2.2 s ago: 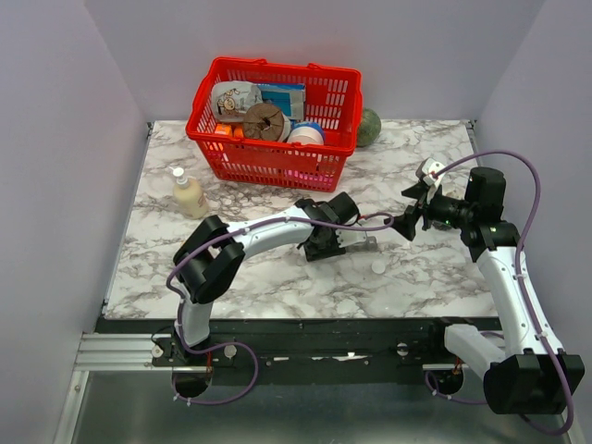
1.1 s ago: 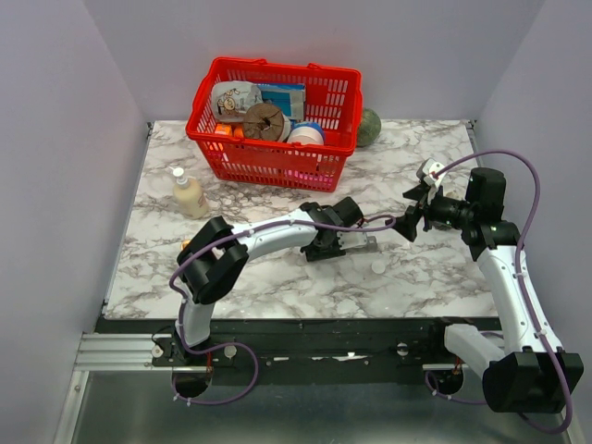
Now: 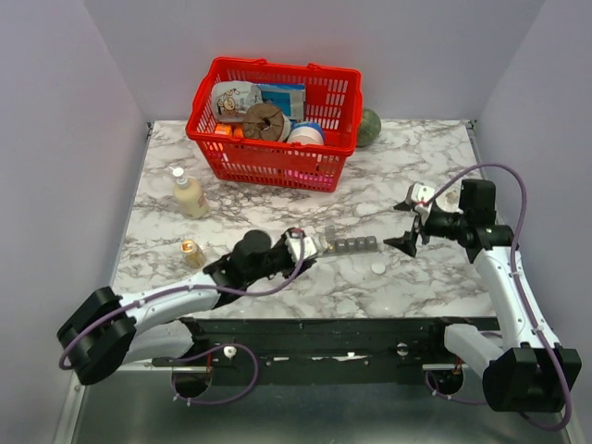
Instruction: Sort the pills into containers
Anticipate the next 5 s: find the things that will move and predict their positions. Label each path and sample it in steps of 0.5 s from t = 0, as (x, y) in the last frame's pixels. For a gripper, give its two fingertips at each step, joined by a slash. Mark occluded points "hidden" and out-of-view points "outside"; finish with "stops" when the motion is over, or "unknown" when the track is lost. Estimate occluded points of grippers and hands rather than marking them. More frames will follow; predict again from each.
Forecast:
white pill bottle: (312, 246) (300, 263) (300, 268) (300, 270) (301, 271) (313, 273) (315, 277) (314, 280) stops
white bottle cap: (377, 267) (377, 267) hidden hidden hidden (339, 260) (335, 264) (329, 269) (327, 268) stops
robot's left gripper: (311, 244)/(318, 260) (306, 255)/(313, 273) (307, 259)/(313, 278) (306, 260)/(313, 278) (307, 262)/(314, 281) (320, 266)/(324, 286) (325, 270)/(328, 289) (324, 273)/(327, 291) stops
robot's right gripper: (385, 239)/(395, 208) (383, 285)/(376, 254) (382, 278)/(378, 252) (378, 277)/(375, 256) (374, 274)/(373, 264) (348, 261)/(344, 248) (337, 273)/(331, 260) (332, 277)/(325, 264) (330, 274)/(325, 261) (330, 273)/(324, 260) (328, 267)/(323, 255)

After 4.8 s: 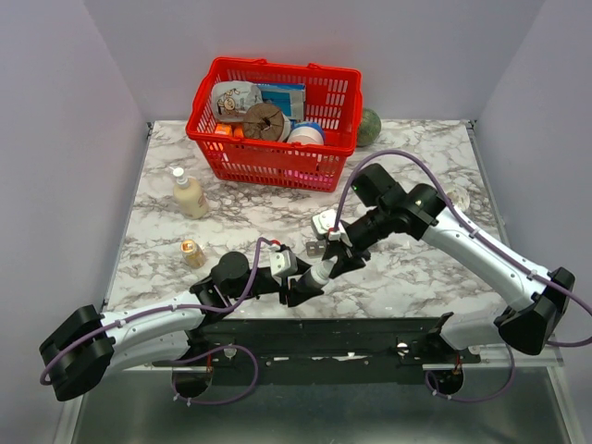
white bottle cap: (326, 267) (326, 259) (327, 269) (326, 269) (324, 267) (324, 266) (323, 265) (322, 265) (320, 265) (318, 268) (313, 265)
robot's right gripper: (329, 272)/(324, 260) (327, 266)/(322, 253) (330, 275)/(324, 263) (329, 276)/(323, 264) (327, 275)/(321, 262) (326, 275)/(320, 263) (327, 272)/(320, 259) (327, 271)/(321, 259) (324, 272)/(318, 260) (322, 275)/(316, 264) (314, 271)/(310, 260)

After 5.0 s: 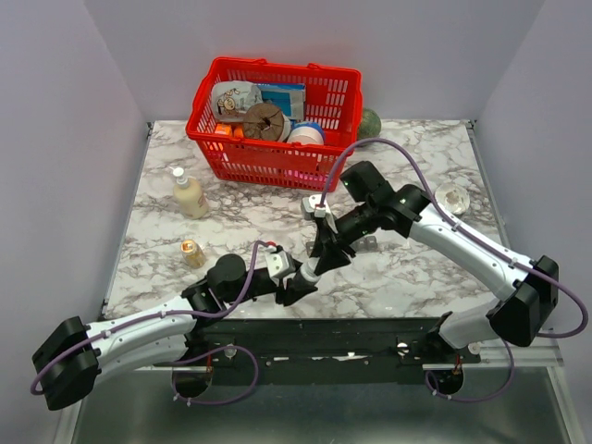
white pill bottle: (303, 277) (298, 265) (297, 267) (297, 269) (297, 268) (298, 264) (300, 257) stops
white bottle cap: (313, 265) (305, 253) (305, 255) (304, 257) (306, 256) (308, 252) (309, 243) stops
robot's left gripper: (313, 268)/(318, 285) (305, 255)/(314, 271) (307, 257)/(313, 273) (305, 263)/(310, 279) (304, 266)/(307, 284) (308, 255)/(313, 273) (310, 251)/(315, 269) (310, 249)/(316, 266) (308, 253)/(313, 270) (305, 247)/(312, 263) (310, 256)/(314, 273)
robot's right gripper: (314, 271)/(310, 260) (306, 257)/(305, 246) (307, 256)/(303, 244) (306, 262)/(301, 250) (309, 267)/(304, 256) (310, 265)/(303, 243) (311, 259)/(304, 233) (309, 257)/(304, 239) (308, 260)/(304, 243) (305, 253)/(303, 237) (312, 262)/(306, 244)

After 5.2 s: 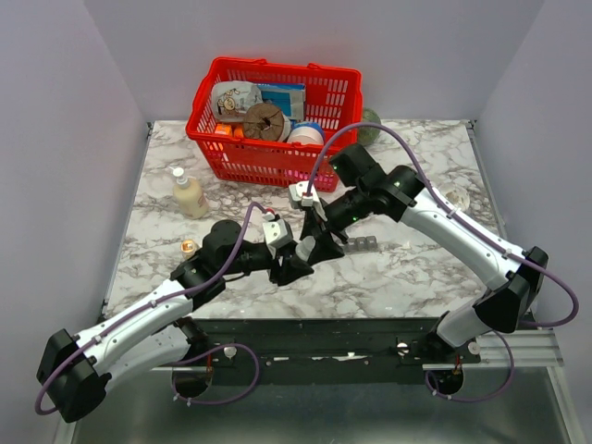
white pill bottle: (299, 256) (296, 251) (295, 249) (296, 250) (299, 255) (301, 258) (301, 259) (293, 263) (287, 264) stops
robot's left gripper: (309, 253)/(314, 270) (307, 247)/(314, 263) (306, 245)/(313, 261) (306, 245)/(313, 261) (306, 257)/(311, 273) (308, 257)/(312, 273) (308, 257)/(312, 274) (302, 260)/(306, 277) (293, 259)/(298, 278) stops
robot's right gripper: (307, 263)/(301, 240) (304, 254)/(301, 234) (304, 250)/(302, 232) (305, 250)/(303, 232) (313, 259)/(307, 243) (312, 259)/(306, 243) (312, 258)/(306, 242) (335, 253)/(334, 238) (351, 278)/(351, 265) (350, 280)/(351, 260) (355, 286)/(355, 265)

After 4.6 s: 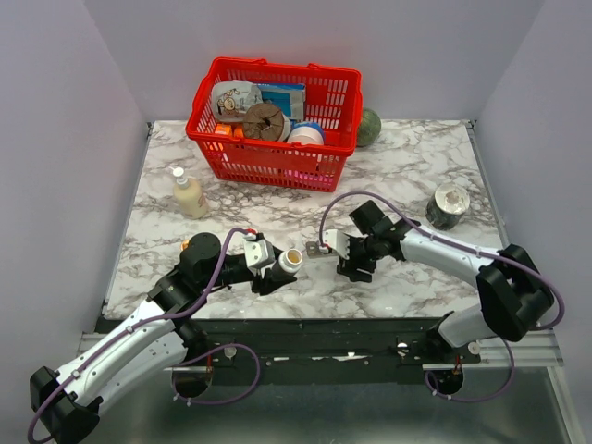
white pill bottle: (287, 265) (287, 265) (287, 265) (287, 265) (287, 265) (287, 265) (294, 271) (306, 275) (311, 276) stops
white bottle cap: hidden hidden hidden hidden hidden hidden (339, 238) (331, 252) (322, 265) stops
robot's left gripper: (293, 259)/(297, 278) (293, 259)/(297, 278) (293, 259)/(297, 278) (293, 259)/(297, 278) (293, 259)/(298, 278) (293, 259)/(298, 278) (298, 263)/(301, 283) (317, 273)/(317, 292) stops
robot's right gripper: (351, 280)/(352, 259) (354, 284)/(354, 263) (350, 278)/(350, 263) (350, 278)/(350, 261) (350, 278)/(351, 261) (352, 277)/(352, 266) (348, 259)/(348, 247) (330, 258)/(325, 244) (324, 271)/(318, 258) stops

